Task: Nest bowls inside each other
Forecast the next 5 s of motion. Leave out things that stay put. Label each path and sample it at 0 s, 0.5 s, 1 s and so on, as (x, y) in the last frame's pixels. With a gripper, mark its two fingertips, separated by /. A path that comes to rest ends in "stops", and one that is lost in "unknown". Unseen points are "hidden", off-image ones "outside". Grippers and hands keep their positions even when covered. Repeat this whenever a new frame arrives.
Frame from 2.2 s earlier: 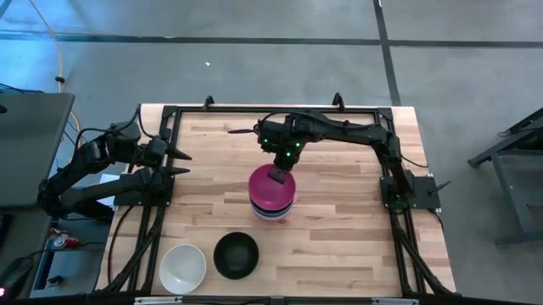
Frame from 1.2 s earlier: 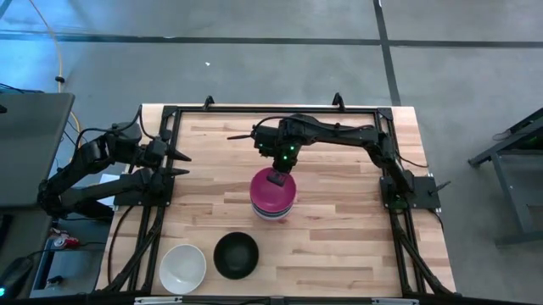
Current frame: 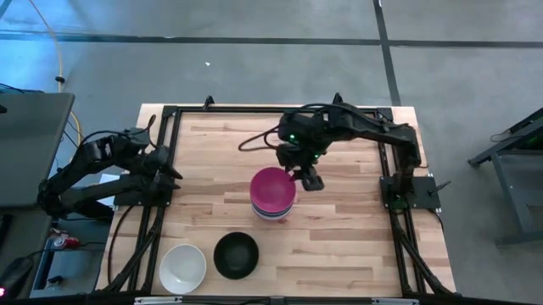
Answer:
black bowl: (236, 256) (236, 256) (236, 256) (236, 256) (236, 256) (236, 256) (236, 256) (232, 254) (233, 246) (238, 235) (242, 223)
robot's left gripper: (182, 179)/(180, 188) (179, 183)/(177, 190) (194, 182)/(191, 190) (216, 204)/(212, 213) (230, 219)/(228, 229) (236, 226)/(235, 236) (235, 230)/(234, 240) (234, 231)/(234, 235) (236, 227)/(236, 228) (237, 218)/(237, 218) (239, 209)/(239, 209)
robot's right gripper: (290, 180)/(287, 172) (294, 190)/(287, 183) (287, 177)/(280, 169) (273, 145)/(270, 133) (270, 114)/(272, 102) (281, 88)/(286, 78) (282, 87)/(287, 77) (283, 90)/(288, 80) (285, 92)/(290, 82) (289, 97)/(294, 88) (296, 100)/(301, 90)

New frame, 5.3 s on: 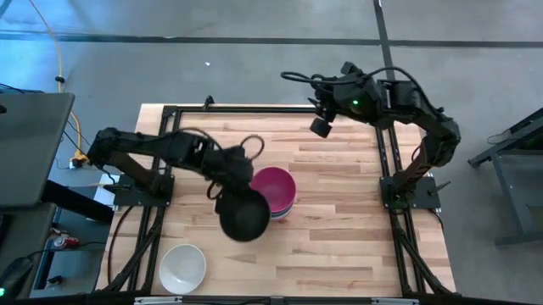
black bowl: (245, 216) (266, 190) (276, 185) (271, 185) stops
robot's left gripper: (249, 191)/(249, 191) (269, 164)/(269, 164) (281, 164)/(281, 164) (273, 162)/(273, 162) (272, 165)/(272, 165) (273, 166)/(273, 168) (275, 159)/(273, 170) (243, 179)/(239, 188) (208, 205)/(205, 214) (201, 224)/(199, 232) (201, 241)/(198, 249)
robot's right gripper: (308, 99)/(313, 89) (320, 99)/(326, 90) (325, 103)/(330, 93) (330, 103)/(336, 94) (330, 103)/(336, 94) (330, 104)/(336, 95) (330, 104)/(336, 95) (330, 108)/(335, 99) (329, 108)/(335, 99) (325, 115)/(329, 106) (324, 115)/(328, 106)

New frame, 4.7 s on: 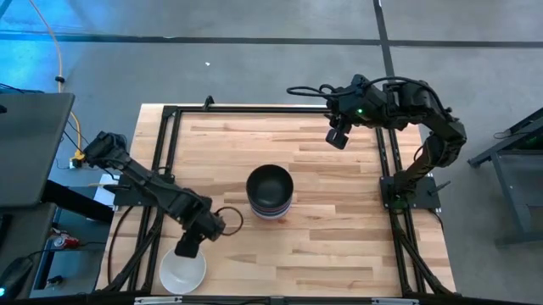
white bowl: (182, 269) (182, 269) (182, 269) (185, 267) (191, 260) (198, 252) (205, 239) (223, 209) (242, 188) (262, 181) (270, 181)
robot's left gripper: (200, 231)/(198, 239) (200, 245)/(197, 253) (202, 249)/(199, 257) (201, 251)/(200, 252) (205, 244)/(205, 244) (206, 234)/(206, 234) (215, 218)/(215, 218) (227, 189)/(227, 189) (251, 162)/(251, 162) (274, 156)/(274, 156) (276, 158)/(276, 158)

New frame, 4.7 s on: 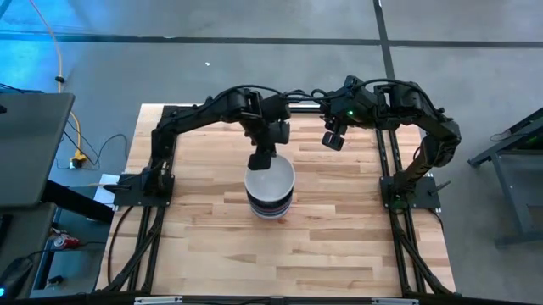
robot's left gripper: (275, 156)/(275, 156) (274, 162)/(274, 162) (275, 165)/(275, 165) (277, 162)/(275, 170) (266, 143)/(261, 154) (199, 127)/(194, 142) (145, 120)/(140, 137) (113, 112)/(111, 129) (129, 119)/(128, 136) (162, 131)/(161, 147) (163, 140)/(162, 155)
robot's right gripper: (321, 117)/(324, 108) (321, 118)/(324, 108) (320, 118)/(324, 109) (320, 118)/(324, 109) (317, 131)/(318, 120) (346, 132)/(345, 120) (422, 128)/(419, 115) (463, 132)/(460, 119) (445, 145)/(443, 133) (408, 155)/(406, 144) (374, 163)/(373, 153)

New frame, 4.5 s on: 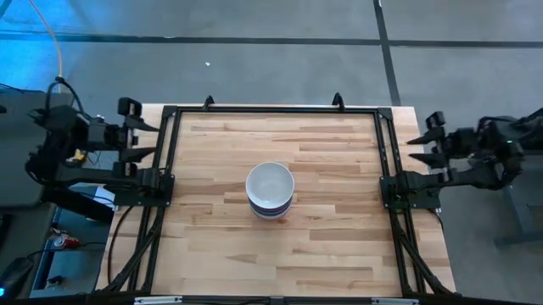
robot's left gripper: (162, 131)/(161, 147) (163, 140)/(162, 155) (148, 142)/(147, 156) (145, 137)/(147, 151) (170, 146)/(171, 159) (178, 151)/(179, 164) (179, 149)/(180, 162) (186, 148)/(187, 160) (207, 165)/(206, 175) (214, 171)/(214, 181) (215, 175)/(214, 185)
robot's right gripper: (408, 155)/(406, 144) (374, 163)/(373, 153) (375, 160)/(374, 150) (374, 160)/(373, 150) (371, 162)/(370, 153) (371, 163)/(370, 154) (371, 165)/(370, 155) (371, 165)/(370, 155) (370, 166)/(369, 157) (369, 167)/(368, 158) (371, 175)/(368, 166)

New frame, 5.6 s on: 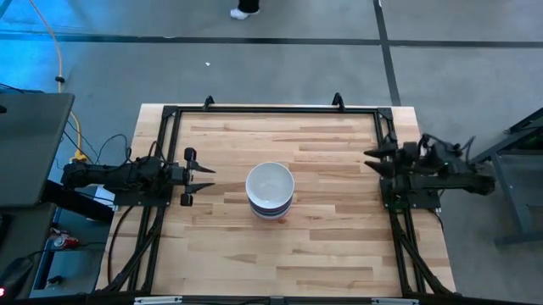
robot's right gripper: (364, 161)/(363, 153) (347, 171)/(346, 163) (343, 179)/(342, 171) (340, 185)/(339, 177) (341, 186)/(339, 178) (340, 186)/(339, 178) (341, 186)/(339, 178) (340, 186)/(339, 178) stops

